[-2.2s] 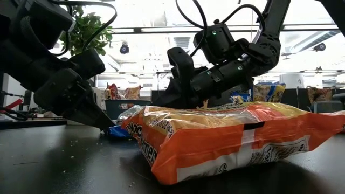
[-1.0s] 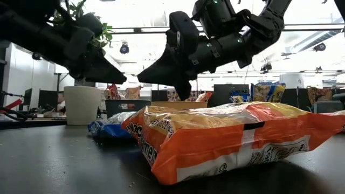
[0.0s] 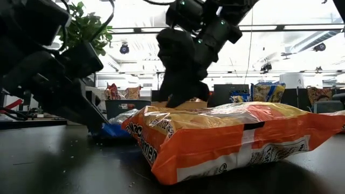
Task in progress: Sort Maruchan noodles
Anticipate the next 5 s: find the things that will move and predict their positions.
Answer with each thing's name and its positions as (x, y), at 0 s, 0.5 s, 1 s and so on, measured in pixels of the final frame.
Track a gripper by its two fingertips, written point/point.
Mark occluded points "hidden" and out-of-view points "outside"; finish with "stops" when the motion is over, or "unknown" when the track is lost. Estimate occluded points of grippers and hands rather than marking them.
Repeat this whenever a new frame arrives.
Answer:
blue ramen packet: (133, 124) (134, 123) (135, 121) (134, 119) (127, 117) (120, 114) (119, 97) (142, 51) (199, 53) (239, 72) (253, 88)
left gripper: (102, 133)/(111, 127) (104, 134)/(112, 128) (106, 135)/(114, 129) (103, 135)/(111, 129) (105, 99)/(110, 94) (106, 63)/(110, 59) (109, 34)/(112, 31) (110, 23)/(112, 20) (110, 15)/(113, 12) stops
right gripper: (157, 105)/(167, 107) (140, 103)/(162, 117) (122, 100)/(151, 125) (122, 102)/(143, 123) (121, 101)/(139, 120) (120, 100)/(136, 116) (120, 84)/(133, 98) (139, 40)/(149, 53) (195, 47)/(202, 48) (237, 67)/(242, 65) (253, 82)/(250, 81)

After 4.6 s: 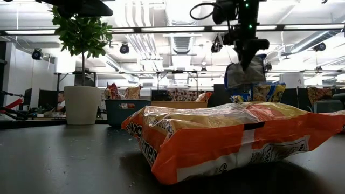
blue ramen packet: (245, 75) (254, 91) (256, 93) (258, 95) stops
left gripper: (111, 15)/(113, 12) (112, 16)/(114, 13) (112, 16)/(114, 13) (112, 16)/(114, 13) (112, 16)/(114, 13) (112, 16)/(114, 13) (112, 16)/(114, 14) (112, 17)/(115, 14) (113, 20)/(116, 17) (79, 51)/(82, 47) (33, 101)/(39, 97)
right gripper: (244, 71)/(249, 69) (255, 85)/(251, 84) (255, 86)/(249, 86) (254, 88)/(248, 87) (240, 62)/(237, 60) (262, 63)/(260, 60) (257, 66)/(257, 63) (244, 67)/(246, 65) (211, 49)/(215, 50) (178, 65)/(181, 68) (158, 79)/(162, 83)

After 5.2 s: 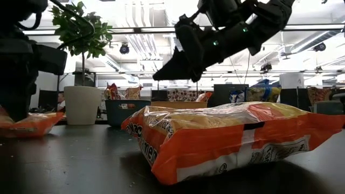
orange Maruchan ramen packet: (22, 124) (58, 124) (58, 124) (61, 122) (64, 122) (71, 123) (71, 122) (76, 119) (105, 109) (134, 100) hidden
left gripper: (18, 121)/(25, 117) (87, 62)/(92, 58) (24, 112)/(31, 109) (23, 120)/(31, 117) (25, 126)/(32, 122) (33, 124)/(41, 120) (34, 126)/(43, 121) (38, 119)/(47, 114) (61, 83)/(67, 79) (83, 47)/(88, 43) (89, 42)/(93, 39)
right gripper: (153, 77)/(156, 80) (149, 72)/(152, 76) (152, 80)/(157, 87) (116, 88)/(128, 107) (87, 97)/(106, 124) (87, 105)/(110, 128) (84, 102)/(106, 126) (92, 102)/(107, 119) (113, 88)/(124, 99) (133, 75)/(140, 79) (149, 64)/(153, 66)

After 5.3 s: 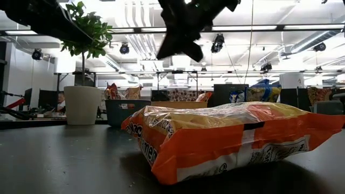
orange Maruchan ramen packet: hidden hidden hidden hidden hidden hidden hidden hidden (170, 117) (171, 115) (171, 110)
left gripper: (90, 44)/(93, 41) (90, 44)/(93, 41) (91, 44)/(94, 41) (102, 46)/(106, 42) (135, 88)/(138, 85) (144, 113)/(148, 110) (144, 117)/(149, 114) (144, 117)/(149, 114) (144, 117)/(149, 114) (143, 114)/(147, 111) (137, 99)/(140, 96)
right gripper: (157, 58)/(160, 59) (186, 101)/(190, 102) (180, 119)/(186, 120) (180, 94)/(184, 96) (197, 115)/(203, 117) (188, 106)/(196, 110) (181, 106)/(195, 114) (170, 106)/(188, 119) (161, 107)/(180, 121) (163, 107)/(172, 118) (163, 103)/(172, 113)

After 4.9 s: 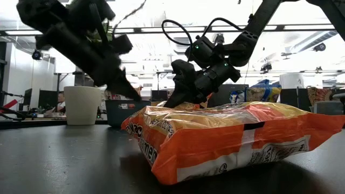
orange Maruchan ramen packet: (226, 139) (226, 139) (226, 139) (226, 139) (226, 139) (226, 139) (226, 139) (226, 139) (224, 134) (207, 129) (149, 124)
orange Maruchan ramen packet: (171, 113) (170, 97) (168, 80) (169, 77) (175, 93) (178, 100) stops
left gripper: (139, 101)/(142, 99) (129, 88)/(132, 85) (119, 74)/(121, 71) (113, 66)/(115, 63) (113, 66)/(115, 63) (113, 66)/(115, 63) (113, 66)/(115, 63) (113, 66)/(115, 63) (123, 53)/(122, 55) (132, 41)/(128, 49) (136, 43)/(131, 53)
right gripper: (163, 107)/(171, 117) (163, 90)/(172, 100) (164, 74)/(172, 82) (166, 71)/(175, 77) (171, 89)/(181, 89) (175, 92)/(184, 90) (170, 80)/(179, 80) (158, 61)/(164, 70) (182, 90)/(190, 95) (192, 107)/(200, 110) (161, 92)/(164, 94)

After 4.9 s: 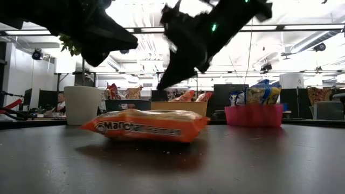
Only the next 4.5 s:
orange Maruchan ramen packet: (148, 126) (156, 119) (164, 112) (157, 115) (152, 121) (152, 123) (155, 119) (156, 114) (157, 109) (155, 108)
left gripper: (137, 40)/(132, 48) (133, 56)/(126, 70) (128, 72)/(121, 91) (136, 72)/(118, 99) (136, 79)/(114, 105) (133, 84)/(116, 110) (133, 83)/(115, 109) (134, 79)/(115, 108) (136, 73)/(118, 104) (147, 71)/(129, 101)
right gripper: (157, 89)/(160, 91) (177, 107)/(181, 109) (197, 125)/(202, 128) (199, 129)/(205, 133) (196, 128)/(202, 132) (196, 128)/(202, 132) (196, 129)/(202, 133) (192, 129)/(198, 134) (188, 130)/(194, 135) (187, 130)/(193, 135)

